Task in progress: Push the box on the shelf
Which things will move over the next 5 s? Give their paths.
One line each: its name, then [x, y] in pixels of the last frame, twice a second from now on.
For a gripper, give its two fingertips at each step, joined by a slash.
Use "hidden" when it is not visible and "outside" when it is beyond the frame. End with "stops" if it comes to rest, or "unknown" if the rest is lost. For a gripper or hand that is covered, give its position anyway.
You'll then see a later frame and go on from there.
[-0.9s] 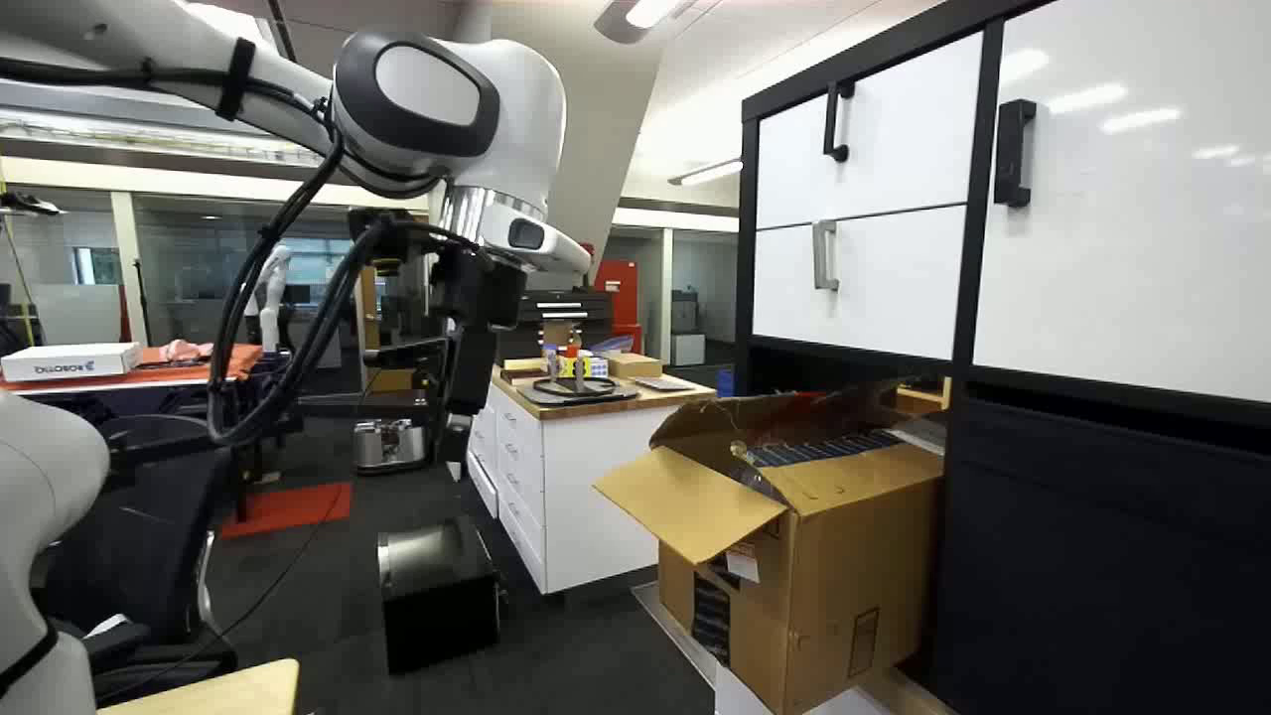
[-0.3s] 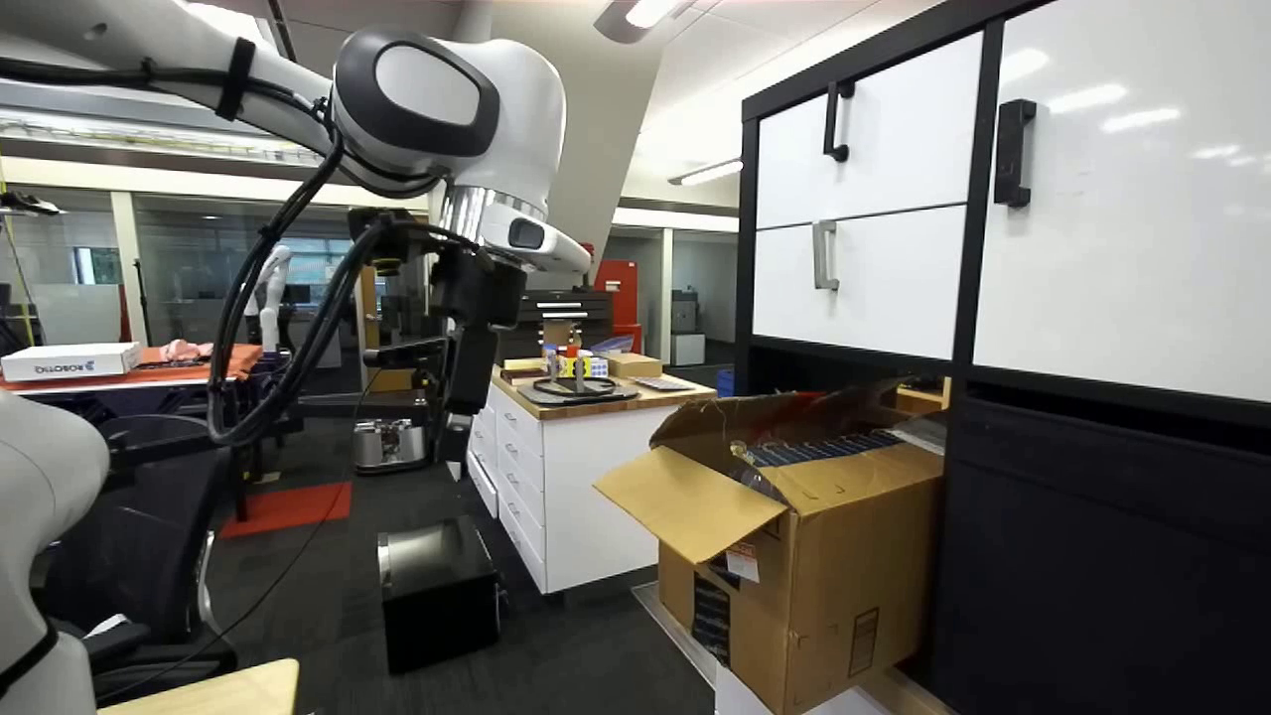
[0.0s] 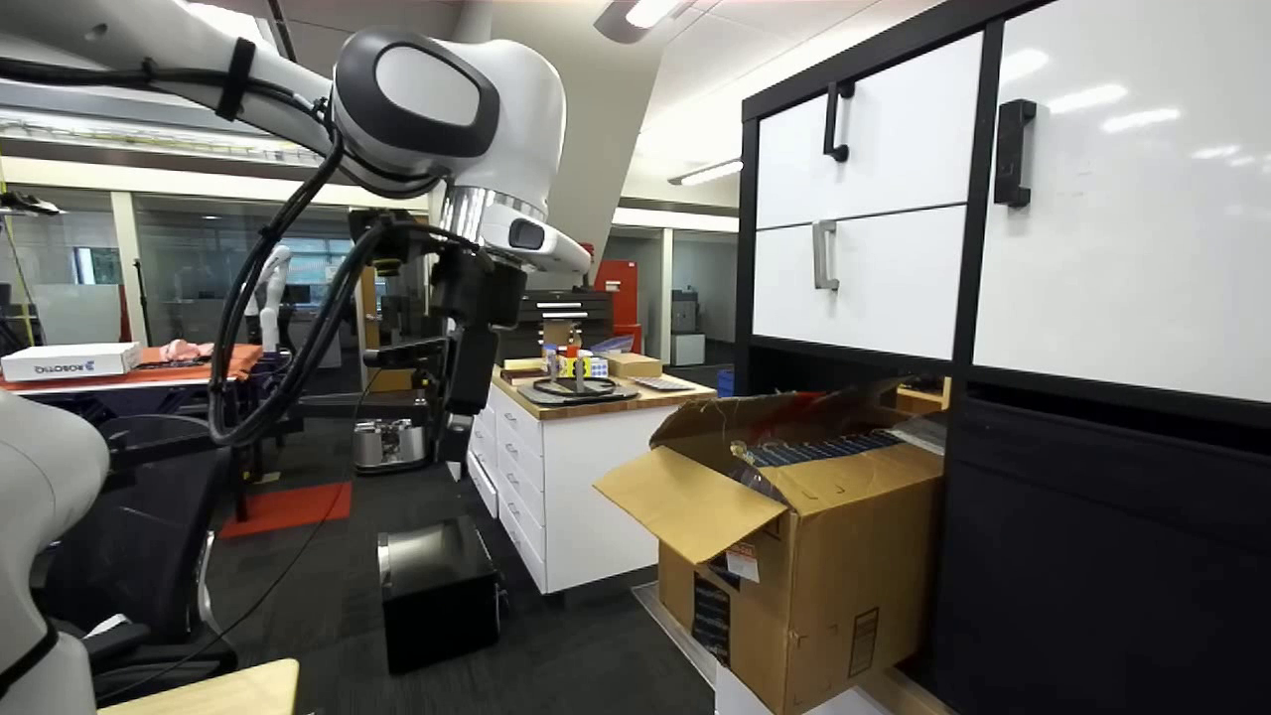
open cardboard box: [792, 542] [792, 542] [792, 542] [792, 542] [792, 542] [794, 542] [796, 539] [804, 527] [820, 516] [835, 510] [845, 507]
black robot gripper: [453, 463]/[455, 479] [496, 482]/[489, 480] [574, 532]/[554, 498] [616, 554]/[588, 515] [657, 576]/[622, 532] [707, 568]/[664, 529] [720, 549]/[678, 516] [739, 533]/[697, 505] [767, 513]/[725, 491] [798, 502]/[755, 482] [816, 506]/[771, 485]

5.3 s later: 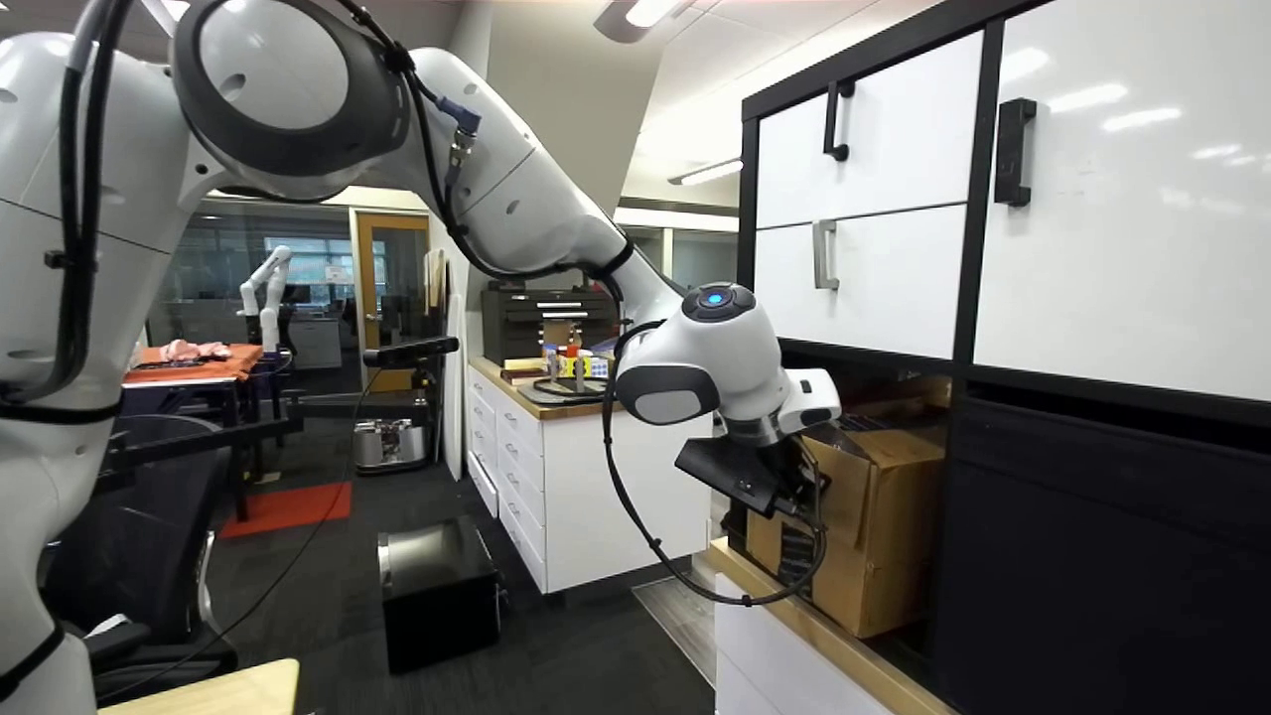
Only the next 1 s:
black robot gripper: [824, 510]/[778, 489] [798, 516]/[749, 492] [746, 509]/[698, 486]

